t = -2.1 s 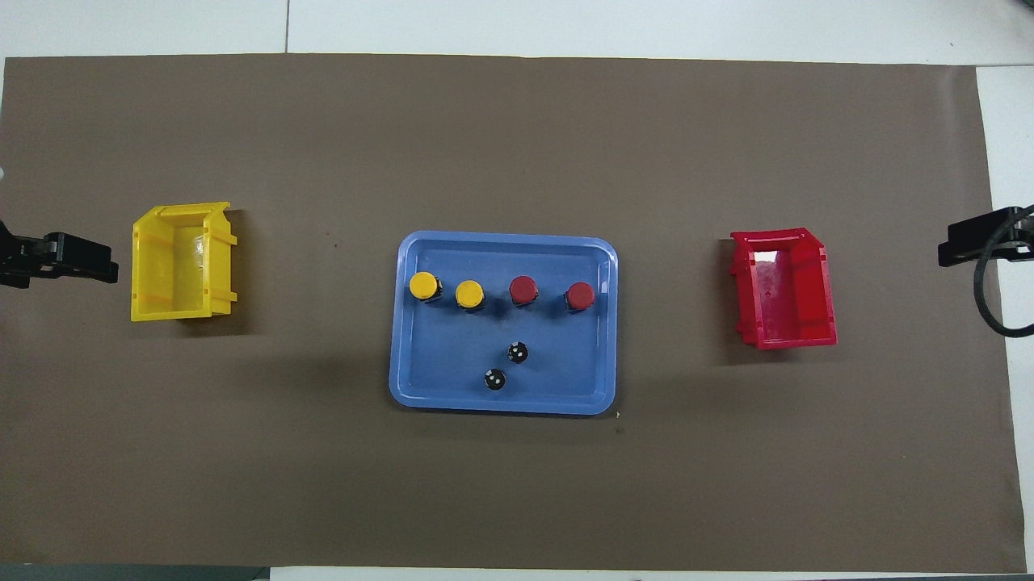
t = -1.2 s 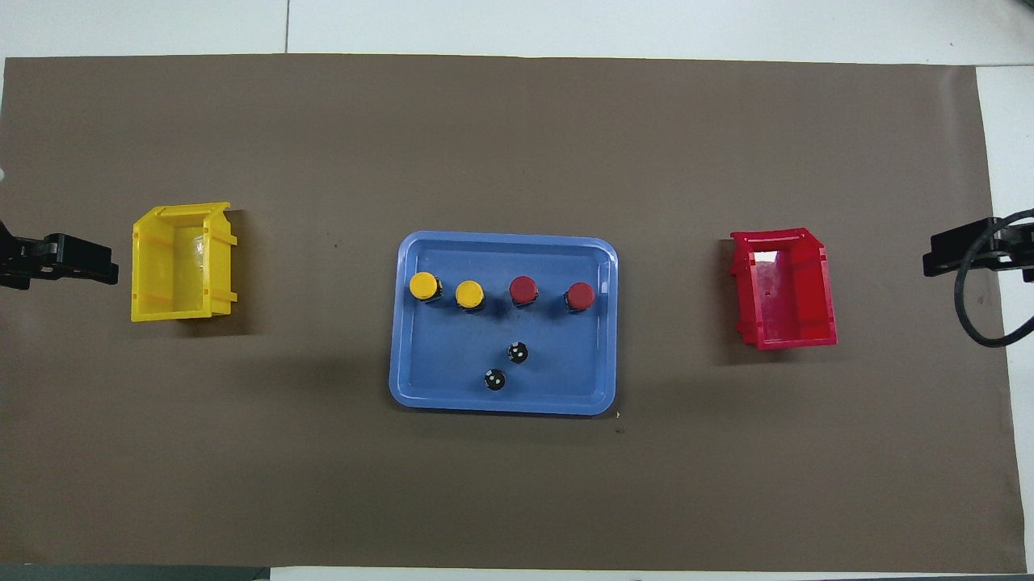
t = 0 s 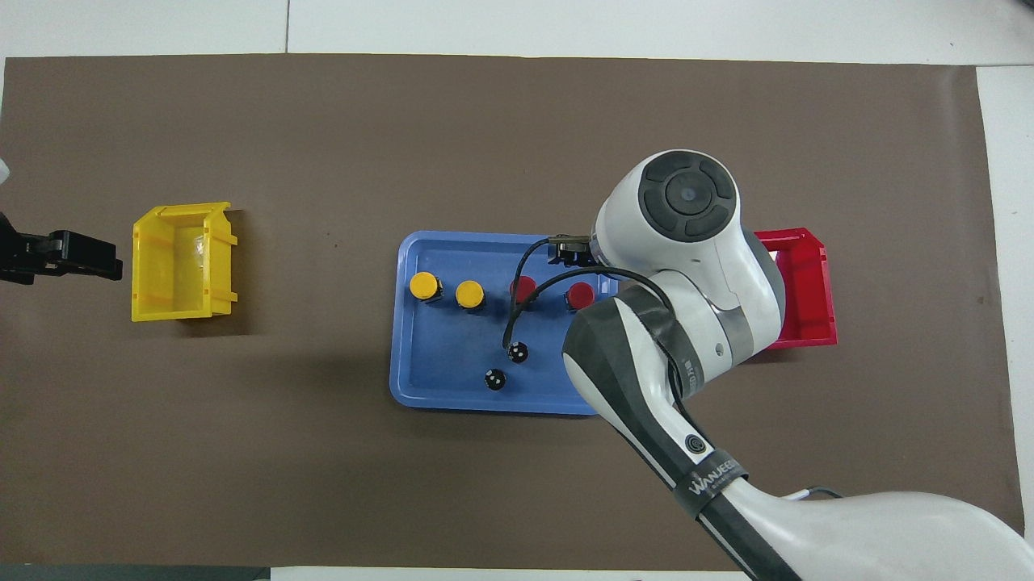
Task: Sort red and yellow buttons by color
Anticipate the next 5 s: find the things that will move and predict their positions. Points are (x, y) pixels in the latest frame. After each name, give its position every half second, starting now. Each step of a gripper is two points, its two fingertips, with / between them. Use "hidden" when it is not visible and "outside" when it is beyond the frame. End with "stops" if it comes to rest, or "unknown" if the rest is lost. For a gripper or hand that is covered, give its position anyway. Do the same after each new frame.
red button: (578, 297) (578, 297) hidden hidden hidden (717, 245) hidden hidden hidden hidden (782, 316)
yellow button: (425, 286) (425, 286) (425, 286) (425, 286) (425, 286) (425, 286) (425, 286) (425, 286) (427, 283) (351, 259) (205, 240)
robot's left gripper: (111, 269)/(27, 274) (111, 269)/(28, 274) (109, 266)/(27, 273) (109, 266)/(28, 273) (110, 267)/(28, 273) (271, 257)/(198, 265) (411, 286)/(351, 293) (439, 280)/(386, 287) (431, 280)/(405, 285) (395, 253)/(367, 258) (133, 227)/(101, 229)
robot's right gripper: (634, 258)/(570, 255) (626, 282)/(572, 280) (605, 290)/(557, 290) (597, 290)/(556, 290) (594, 286)/(568, 286) (763, 233)/(732, 235) (840, 276)/(813, 279) (800, 295)/(775, 297) (790, 307)/(766, 310) (807, 306)/(763, 312) (797, 256)/(744, 262)

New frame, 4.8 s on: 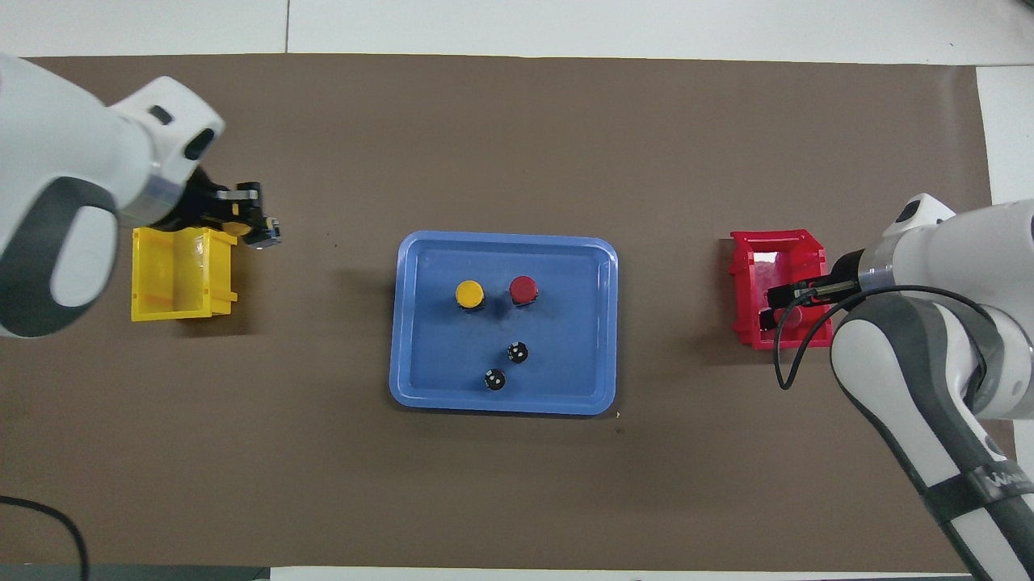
yellow button: (249, 231) (145, 253) (167, 266) (177, 275) (178, 282) (178, 282) (178, 282) hidden (178, 282) stops
robot's left gripper: (224, 215)/(192, 219) (140, 245)/(110, 245) (164, 259)/(135, 257) (179, 270)/(152, 267) (177, 277)/(151, 274) (182, 279)/(146, 275) (176, 256)/(119, 255) (415, 274)/(354, 285) (481, 281)/(426, 293) (481, 286)/(450, 294) (433, 245)/(406, 253)
robot's right gripper: (820, 286)/(773, 293) (644, 249)/(588, 250) (566, 261)/(514, 261) (548, 279)/(499, 280) (540, 286)/(505, 287) (567, 257)/(539, 256) (774, 209)/(743, 213) (814, 227)/(787, 231) (799, 256)/(773, 261) (803, 266)/(777, 270) (797, 269)/(772, 273)

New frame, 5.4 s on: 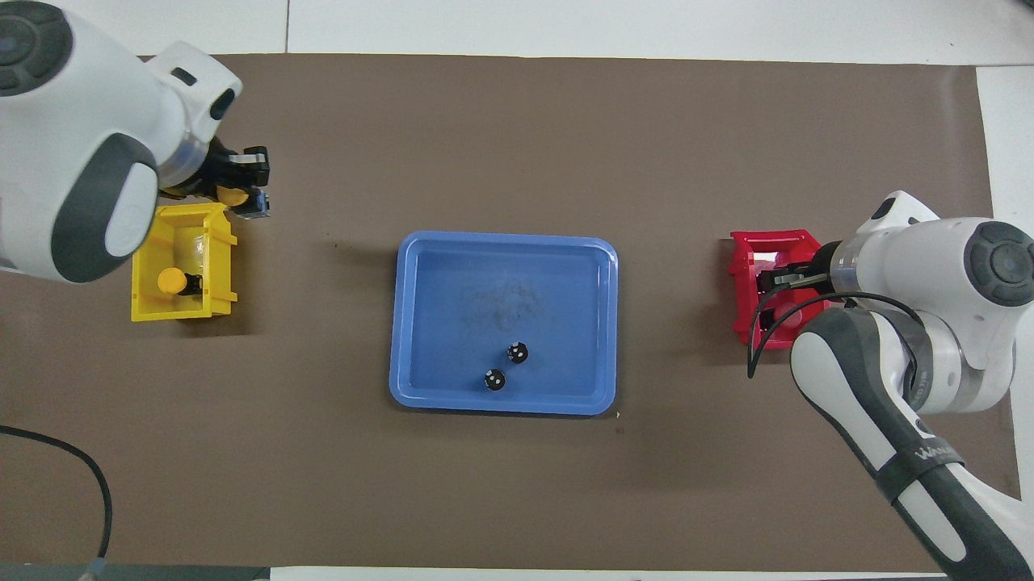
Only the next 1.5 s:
yellow button: (241, 199) (145, 197) (168, 228) (179, 239)
robot's left gripper: (236, 185)/(204, 190) (149, 187)/(119, 190) (169, 218)/(141, 219) (181, 230)/(154, 230)
robot's right gripper: (803, 268)/(767, 274) (852, 241)/(788, 252) (984, 254)/(901, 262) outside/(952, 262)

